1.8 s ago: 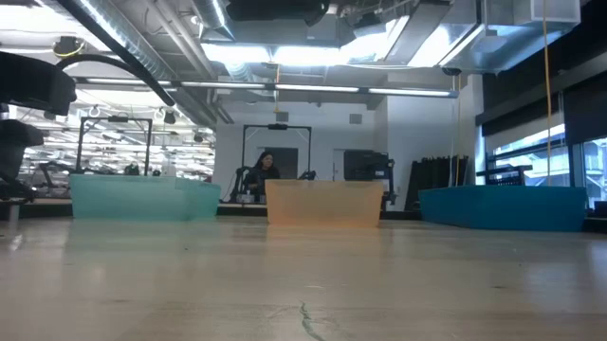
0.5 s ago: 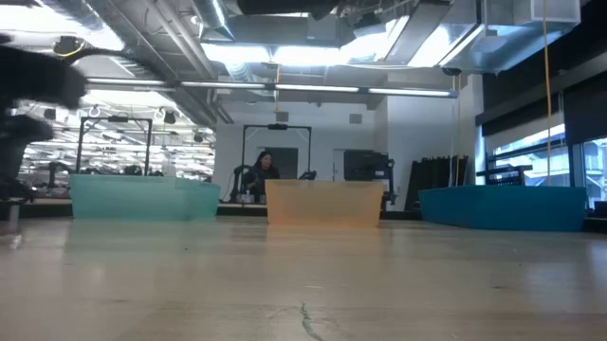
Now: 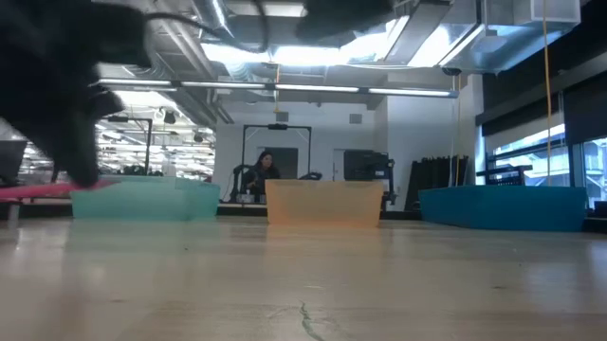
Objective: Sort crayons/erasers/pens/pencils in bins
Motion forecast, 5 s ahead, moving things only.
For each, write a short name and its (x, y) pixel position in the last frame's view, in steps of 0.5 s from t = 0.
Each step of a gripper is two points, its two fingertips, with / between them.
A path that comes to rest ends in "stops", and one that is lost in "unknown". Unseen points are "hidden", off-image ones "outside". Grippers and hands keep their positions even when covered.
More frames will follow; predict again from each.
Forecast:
pink pencil: (28, 191) (116, 132) (273, 81) (302, 127) (315, 166) (314, 184) (310, 194) hidden hidden hidden hidden
robot's left gripper: (83, 190)/(83, 190) (202, 111)/(202, 111) (321, 47)/(321, 46) (341, 81)/(341, 81) (342, 145)/(342, 145) (336, 160)/(336, 160) (333, 175)/(334, 175) (329, 175)/(334, 175) (328, 135)/(332, 135) (310, 72)/(309, 69) outside
robot's right gripper: (307, 6)/(295, 32) (385, 28)/(369, 51) (406, 45)/(389, 65) (379, 48)/(373, 61) (357, 43)/(364, 42) (362, 65)/(372, 58) (363, 68)/(373, 60) (363, 68)/(373, 60) (489, 44)/(484, 49) outside outside

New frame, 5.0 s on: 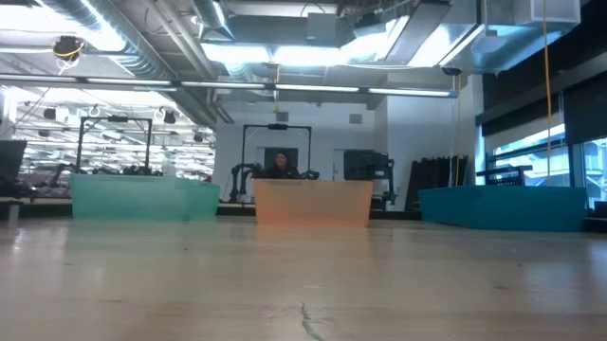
robot's left gripper: outside outside outside outside outside outside outside outside outside outside (245, 2)/outside
robot's right gripper: outside outside outside outside outside outside outside outside outside (526, 209)/(517, 206) (342, 121)/(341, 121)

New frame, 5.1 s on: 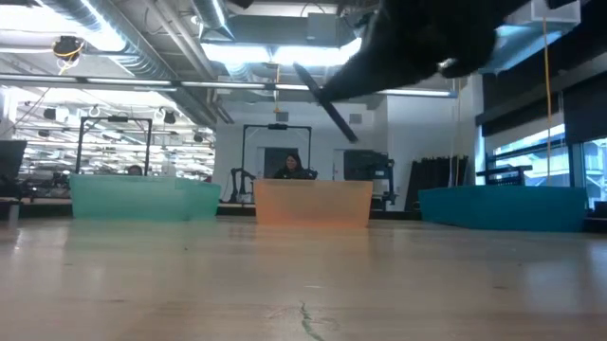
dark blue pen: (325, 102) (313, 99) (301, 97) (289, 94) (289, 93) (289, 93) (288, 94) (286, 95) (246, 93) (240, 87) (296, 75)
robot's left gripper: (248, 4)/outside (262, 20)/(259, 16) (274, 59)/(272, 59) (271, 63)/(269, 63) (274, 79)/(272, 80) (278, 80)/(276, 82) (276, 81)/(276, 81) (276, 81)/(276, 81) (246, 89)/(246, 89) (219, 76)/(219, 76) (292, 63)/(292, 63)
robot's right gripper: (322, 105)/(322, 105) (290, 91)/(291, 90) (286, 97)/(287, 96) (285, 95)/(285, 95) (284, 93)/(284, 92) (283, 93)/(284, 92) (284, 93)/(284, 92) (284, 94)/(285, 93) (295, 107)/(301, 99) (300, 112)/(306, 103) (358, 83)/(364, 81)

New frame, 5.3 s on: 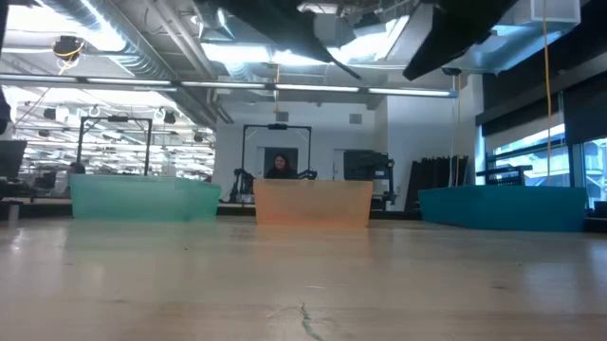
dark blue pen: (339, 64) (391, 81) (413, 93) (414, 94) (416, 92) (416, 92) (416, 92) (416, 92) (417, 92) (421, 92) (440, 97)
robot's left gripper: (328, 58)/(328, 58) (378, 75)/(378, 75) (396, 89)/(396, 89) (400, 88)/(400, 88) (398, 89)/(398, 89) (402, 87)/(402, 87) (402, 87)/(402, 87) (402, 86)/(402, 86) (400, 87)/(403, 86) (392, 95)/(397, 95) (378, 93)/(382, 93)
robot's right gripper: (401, 78)/(403, 80) (448, 82)/(446, 81) (434, 93)/(429, 83) (426, 103)/(423, 92) (427, 102)/(424, 95) (428, 111)/(426, 105) (428, 111)/(426, 107) (428, 111)/(426, 108) (427, 111)/(427, 109) (432, 113)/(431, 111) (455, 111)/(456, 110)

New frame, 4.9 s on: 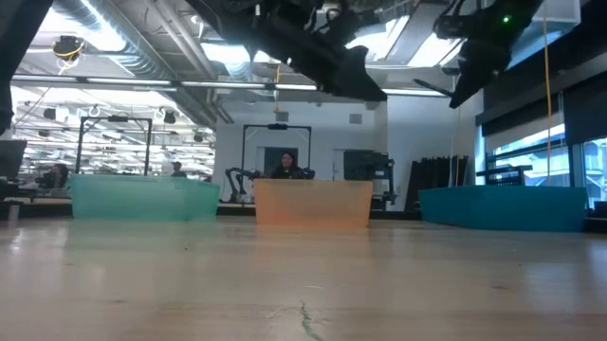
dark blue pen: (437, 89) (452, 129) (467, 172) hidden hidden hidden hidden hidden hidden hidden hidden
robot's left gripper: (381, 99)/(386, 99) (349, 64)/(352, 63) (317, 39)/(317, 36) (308, 38)/(307, 35) (308, 38)/(308, 35) (299, 48)/(298, 45) (269, 60)/(268, 60) (206, 19)/(206, 19) outside (160, 24)/(160, 24) (155, 48)/(155, 48)
robot's right gripper: (451, 110)/(451, 109) (465, 140)/(468, 140) (474, 180)/(477, 179) (484, 208)/(488, 207) (476, 217)/(480, 216) (473, 218)/(483, 216) (500, 183)/(502, 182) (460, 110)/(460, 110) (431, 32)/(431, 32) (469, 44)/(469, 45) (491, 42)/(490, 43)

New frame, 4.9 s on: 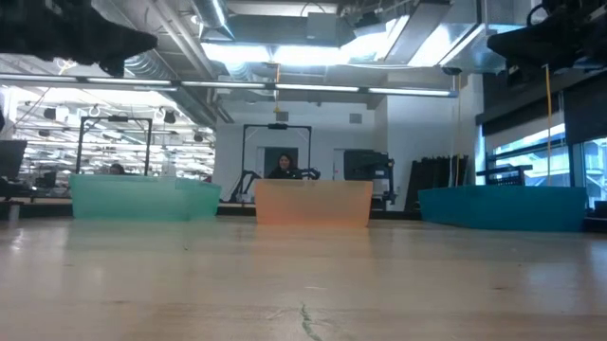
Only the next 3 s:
robot's left gripper: (156, 40)/(156, 40) (157, 71)/(157, 71) stops
robot's right gripper: (488, 42)/(487, 43) (496, 44)/(495, 45) (503, 57)/(502, 58) (490, 72)/(489, 72) (479, 87)/(479, 88) stops

